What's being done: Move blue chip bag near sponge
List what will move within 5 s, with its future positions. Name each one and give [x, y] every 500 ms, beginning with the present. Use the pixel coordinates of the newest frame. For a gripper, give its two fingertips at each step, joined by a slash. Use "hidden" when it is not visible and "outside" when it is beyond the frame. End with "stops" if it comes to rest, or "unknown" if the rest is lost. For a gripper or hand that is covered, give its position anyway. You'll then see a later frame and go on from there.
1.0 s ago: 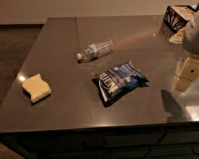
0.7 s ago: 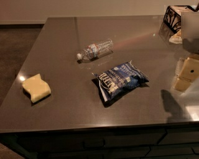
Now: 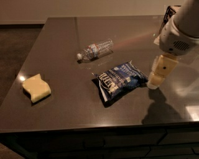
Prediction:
blue chip bag: [120, 81] [120, 81] [120, 81] [120, 81] [120, 79] [118, 78] [111, 77] [97, 76] [83, 75] [75, 77] [69, 86]
robot gripper: [151, 88]/[152, 73] [136, 86]/[136, 71] [126, 89]/[126, 71] [124, 91]/[121, 70] [119, 87]/[117, 73] [115, 83]/[114, 76] [105, 78]/[104, 75] [91, 77]/[90, 73] [76, 75]/[76, 72] [67, 76]/[67, 72] [62, 82]/[63, 75]

